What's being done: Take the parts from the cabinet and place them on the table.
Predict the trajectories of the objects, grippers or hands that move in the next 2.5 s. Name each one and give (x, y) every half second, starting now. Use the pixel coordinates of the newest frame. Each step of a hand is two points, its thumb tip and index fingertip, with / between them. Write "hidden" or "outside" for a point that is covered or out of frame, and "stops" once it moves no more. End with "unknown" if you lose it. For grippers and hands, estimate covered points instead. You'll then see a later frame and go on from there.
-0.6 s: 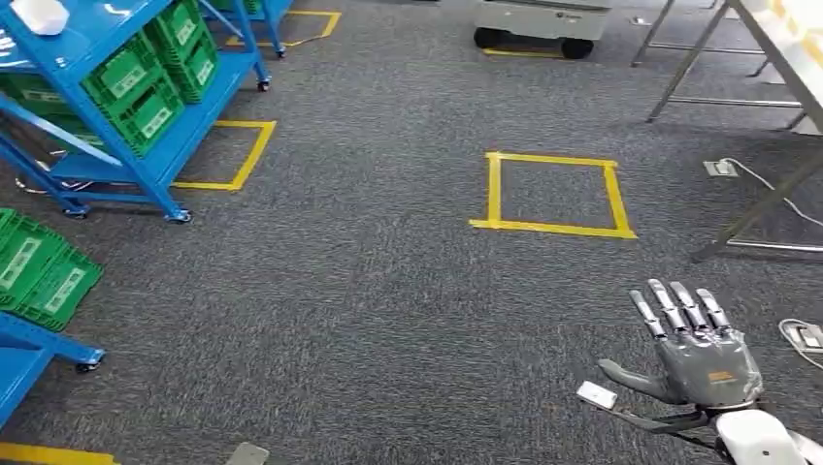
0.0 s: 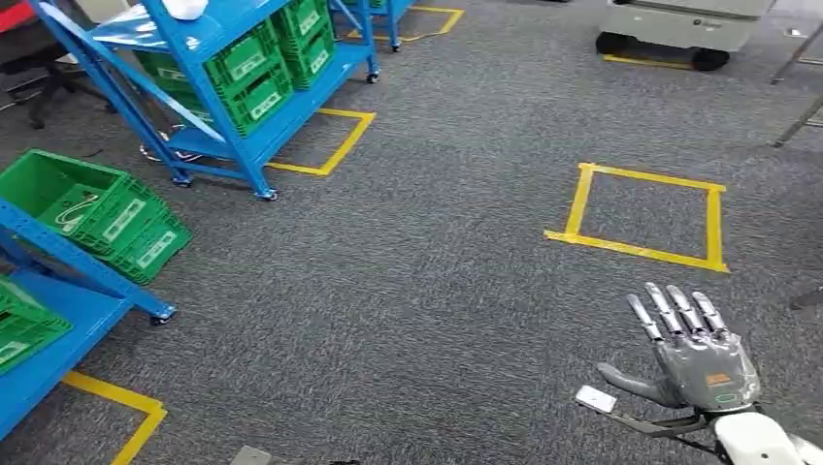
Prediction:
right robot hand: (601, 367)/(631, 298) (617, 376)/(649, 306) (618, 374)/(649, 302) (618, 373)/(648, 300) (618, 375)/(648, 304) (617, 377)/(648, 308)

